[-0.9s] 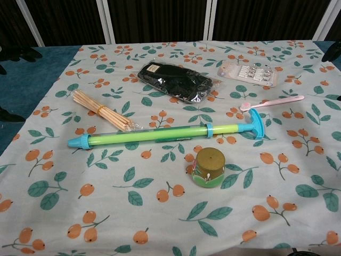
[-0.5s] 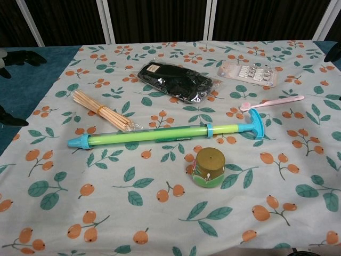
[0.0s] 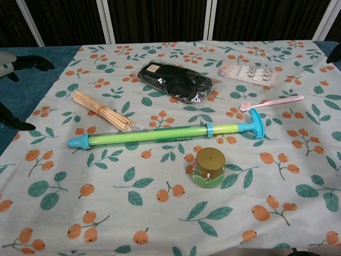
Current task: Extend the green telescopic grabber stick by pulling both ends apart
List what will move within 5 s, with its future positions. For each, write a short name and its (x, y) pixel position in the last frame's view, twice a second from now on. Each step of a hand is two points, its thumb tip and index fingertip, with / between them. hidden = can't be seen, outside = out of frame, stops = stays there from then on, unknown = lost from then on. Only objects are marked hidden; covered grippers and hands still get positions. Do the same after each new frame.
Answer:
green telescopic stick with blue ends: (167, 134) (167, 134) (167, 134) (167, 134) (168, 136) (162, 130) (157, 127) stops
left robot hand: (36, 128)/(54, 68) (45, 135)/(60, 97) (71, 145)/(81, 118) (89, 152)/(95, 133) (90, 149)/(95, 133) (84, 136)/(88, 122) (78, 133)/(83, 119) (77, 130)/(82, 117) (78, 130)/(83, 117) stops
right robot hand: (340, 100)/(326, 63) (339, 99)/(326, 65) (339, 99)/(326, 64) (340, 98)/(328, 63) (340, 99)/(330, 65) (331, 98)/(322, 74) (286, 117)/(280, 96) (255, 127)/(253, 109) (242, 132)/(241, 117) (238, 137)/(239, 124) (234, 136)/(236, 124)

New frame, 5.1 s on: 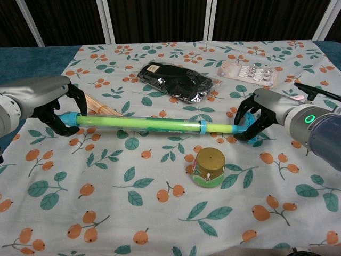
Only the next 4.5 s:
green telescopic stick with blue ends: (158, 125) (158, 125) (159, 124) (162, 121) (162, 117) (162, 112) (163, 107) (166, 104) (169, 103) (185, 112)
left robot hand: (79, 129)/(85, 116) (81, 130)/(85, 117) (81, 129)/(86, 116) (83, 126)/(87, 113) (75, 125)/(80, 113) (57, 122)/(62, 110) (40, 118)/(45, 107) (32, 115)/(38, 104) (30, 114)/(36, 103) (26, 128)/(43, 89)
right robot hand: (233, 136)/(235, 124) (233, 133)/(236, 124) (233, 133)/(237, 124) (240, 129)/(242, 120) (251, 124)/(254, 115) (270, 118)/(273, 109) (289, 111)/(291, 103) (303, 108)/(306, 100) (312, 108)/(315, 99) (320, 114)/(323, 76)

